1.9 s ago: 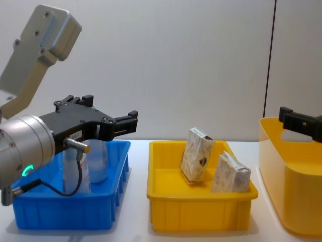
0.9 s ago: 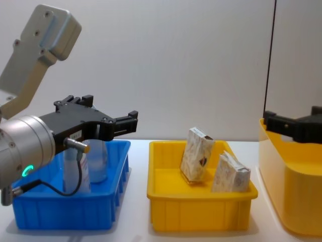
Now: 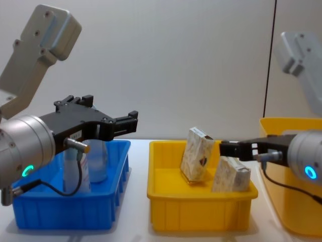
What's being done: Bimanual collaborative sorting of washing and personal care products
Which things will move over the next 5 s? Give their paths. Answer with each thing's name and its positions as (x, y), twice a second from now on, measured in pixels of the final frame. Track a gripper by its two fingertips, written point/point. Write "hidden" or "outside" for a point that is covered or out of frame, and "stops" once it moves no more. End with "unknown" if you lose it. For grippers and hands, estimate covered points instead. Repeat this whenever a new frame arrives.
white patterned carton: (230, 181) (230, 181) (230, 181) (229, 181) (227, 180) (226, 177) (224, 156) (233, 124) (273, 88) (304, 95) (321, 105)
right gripper: (222, 149)/(258, 144) (211, 162)/(244, 156) (206, 171)/(241, 164) (206, 173)/(236, 167) (211, 170)/(231, 166) (215, 165)/(229, 163) (214, 139)/(228, 136) (230, 98)/(242, 94) (267, 65)/(278, 59) (299, 70)/(306, 65) (317, 83)/(321, 78)

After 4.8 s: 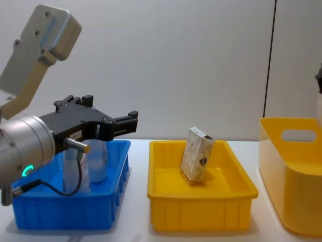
left gripper: (89, 100)/(134, 118) (89, 100)/(134, 118) (89, 100)/(134, 118) (86, 99)/(131, 118) (70, 101)/(117, 119) (58, 112)/(105, 130) (55, 129)/(101, 146) (51, 146)/(96, 161) (58, 149)/(94, 163) (64, 153)/(92, 164) (65, 154)/(87, 162)
right gripper: (318, 79)/(321, 75) (314, 90)/(321, 83) (293, 89)/(321, 73) (271, 79)/(313, 60) (258, 73)/(305, 53) (255, 71)/(302, 51) stops

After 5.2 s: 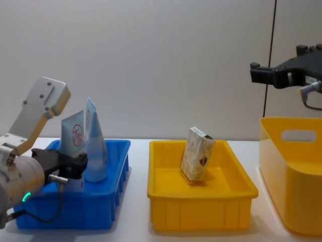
blue and white tube with red logo: (72, 158) (71, 136) (75, 98) (104, 76) (133, 61) (154, 58) (161, 59) (169, 59) stops
left gripper: (64, 154)/(85, 160) (62, 131)/(82, 135) (65, 95)/(87, 99) (95, 74)/(116, 78) (125, 59)/(146, 63) (147, 56)/(168, 59) (155, 56)/(175, 59) (163, 56)/(183, 59) stops
right gripper: (253, 70)/(300, 50) (253, 70)/(300, 50) (253, 70)/(300, 50) (253, 70)/(300, 50) (253, 70)/(300, 50) (247, 72)/(293, 51) (233, 77)/(276, 55) (219, 81)/(259, 59) (202, 91)/(238, 68) (184, 101)/(218, 77) (168, 108)/(200, 84)

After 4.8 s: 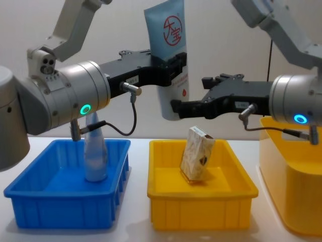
blue and white tube with red logo: (170, 59) (170, 59) (170, 58) (169, 58) (173, 53) (182, 48) (199, 50) (226, 52) (255, 56) (281, 68) (308, 80)
left gripper: (164, 56)/(184, 59) (164, 56)/(184, 59) (164, 55)/(184, 58) (164, 54)/(184, 57) (161, 53)/(189, 59) (157, 51)/(195, 63) stops
right gripper: (174, 106)/(206, 83) (159, 110)/(192, 87) (156, 104)/(181, 88) (156, 101)/(178, 86) (158, 94)/(178, 81) (166, 89)/(186, 77) (184, 89)/(203, 77) (211, 90)/(229, 79) (241, 94)/(256, 85) (272, 106)/(284, 98) (303, 117)/(311, 110)

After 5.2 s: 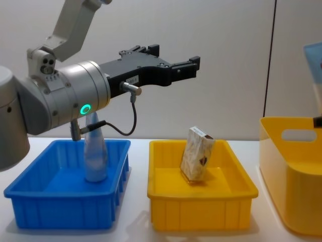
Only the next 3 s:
blue and white tube with red logo: (319, 85) (321, 139) (320, 138) hidden hidden hidden (309, 170)
right gripper: (315, 122)/(321, 115) (308, 121)/(321, 114) (307, 118)/(321, 111) (315, 109)/(321, 103) (316, 108)/(321, 102) (308, 119)/(321, 113) (302, 128)/(321, 121)

